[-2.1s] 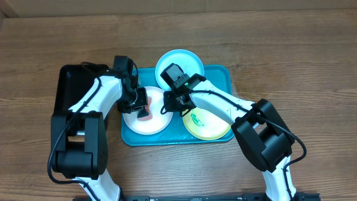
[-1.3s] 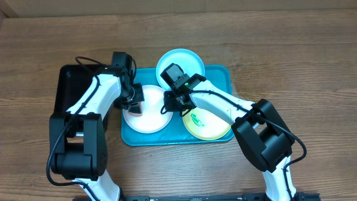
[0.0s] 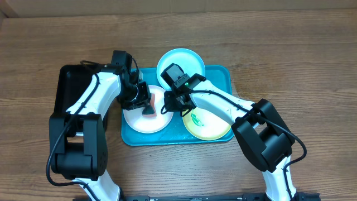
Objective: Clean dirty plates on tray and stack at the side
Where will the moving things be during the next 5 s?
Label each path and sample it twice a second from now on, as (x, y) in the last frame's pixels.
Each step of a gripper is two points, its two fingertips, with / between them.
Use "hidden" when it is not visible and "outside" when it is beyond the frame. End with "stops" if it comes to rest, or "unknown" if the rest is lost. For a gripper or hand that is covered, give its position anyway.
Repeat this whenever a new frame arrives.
white plate: (148, 109) (149, 109) (149, 109) (149, 109) (150, 109) (151, 97) (153, 78) (152, 72) (185, 65) (247, 65) (263, 72)
pink and green sponge: (150, 106) (127, 101) (102, 92) (89, 101) (91, 105) stops
robot's left gripper: (147, 102)/(147, 102) (129, 110)/(129, 110) (100, 83)/(100, 83) (79, 98)/(79, 98) (84, 100)/(87, 97) (65, 92)/(84, 73) stops
robot's right gripper: (172, 107)/(172, 107) (172, 107)/(173, 107) (173, 107)/(173, 107) (174, 107)/(174, 107) (174, 107)/(174, 107) (167, 93)/(167, 93) (166, 68)/(166, 68) (156, 69)/(156, 69) (219, 55)/(219, 55) (276, 73)/(276, 73) (285, 81)/(287, 81)

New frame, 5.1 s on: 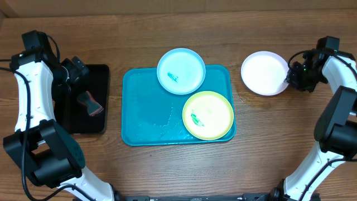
light blue plate: (181, 71) (182, 70) (183, 68) (184, 68) (180, 71) (167, 86) (156, 98) (152, 101) stops
robot's left gripper: (65, 92)/(85, 72) (65, 92)/(85, 72) (65, 92)/(85, 73) (65, 92)/(85, 72) (65, 92)/(85, 72) (65, 92)/(85, 73) (65, 92)/(85, 73) (65, 92)/(85, 72) (79, 102)/(96, 84) (80, 109)/(92, 94) (82, 110)/(91, 98)
robot's right gripper: (282, 81)/(288, 83) (260, 38)/(274, 36) (187, 65)/(202, 49) (196, 63)/(202, 56) (200, 62)/(200, 62) (190, 72)/(190, 72) (172, 96)/(178, 92) (173, 93)/(175, 92) stops

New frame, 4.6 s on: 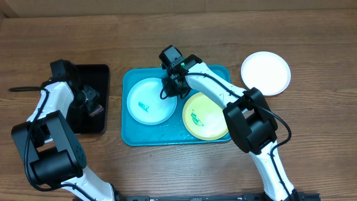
pink and green sponge: (91, 105) (92, 106) (93, 109) (99, 103) (117, 92) (145, 96) (152, 99) (149, 99) stops
robot's left gripper: (82, 111)/(92, 97) (81, 109)/(89, 98) (85, 104)/(86, 103) (83, 104)/(83, 104) (116, 89)/(117, 89) (149, 90)/(149, 90) (146, 93)/(148, 92) (142, 94)/(150, 90) (143, 91)/(147, 90) (142, 93)/(148, 91) (144, 94)/(146, 94)

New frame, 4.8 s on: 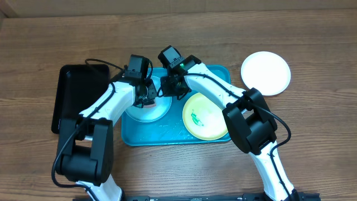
pink and green sponge: (149, 99) (150, 101) (151, 103) (144, 101) (146, 99) (141, 99) (139, 98) (143, 100) (145, 99) (149, 102) (143, 104)
robot's left gripper: (142, 94)/(148, 92) (146, 95)/(146, 95) (146, 98)/(146, 98) (129, 99)/(129, 99) (148, 94)/(148, 94) (132, 98)/(132, 98) (141, 89)/(141, 89) (139, 102)/(139, 102) (149, 90)/(149, 90) (143, 100)/(143, 100) (139, 85)/(139, 85)

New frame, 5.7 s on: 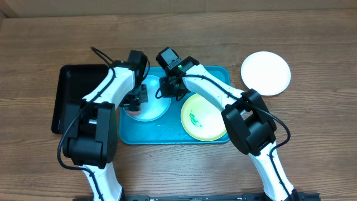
light blue plate: (146, 98) (146, 98) (147, 98) (150, 87) (153, 75) (155, 72) (175, 69) (247, 55) (266, 73) stops
pink and green sponge: (133, 107) (150, 97) (124, 101) (106, 96) (96, 90) stops
robot's left gripper: (130, 103)/(130, 103) (147, 91)/(147, 91) (121, 108)/(121, 108) (103, 87)/(103, 87) (92, 89)/(92, 89) stops
robot's right gripper: (170, 94)/(170, 94) (170, 94)/(170, 94) (170, 94)/(170, 94) (175, 83)/(175, 83) (167, 65)/(167, 65) (166, 57)/(166, 57) (197, 59)/(197, 59) (272, 62)/(272, 62) (281, 72)/(291, 75) (240, 76)/(249, 74) (208, 96)/(216, 87)

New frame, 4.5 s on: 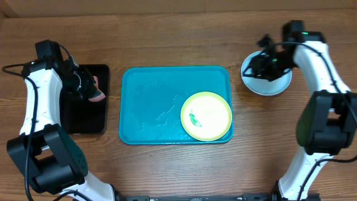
yellow plate: (206, 116) (206, 116) (205, 117) (204, 117) (191, 107) (171, 102) (163, 103) stops
pink and green sponge: (96, 90) (96, 90) (96, 90) (96, 90) (96, 90) (93, 90) (91, 97) (92, 100) stops
robot's left gripper: (93, 88)/(94, 88) (93, 88)/(94, 88) (93, 88)/(94, 88) (93, 88)/(93, 88) (93, 87)/(93, 87) (88, 84)/(89, 84) (88, 92)/(89, 92) (85, 98)/(92, 93) (84, 96)/(88, 94) (86, 100)/(89, 97) (86, 99)/(87, 99)
robot's right gripper: (240, 76)/(249, 74) (208, 96)/(216, 87) (215, 106)/(222, 98) (218, 110)/(223, 105) (211, 102)/(211, 102) (190, 97)/(190, 97) (186, 99)/(186, 99) stops

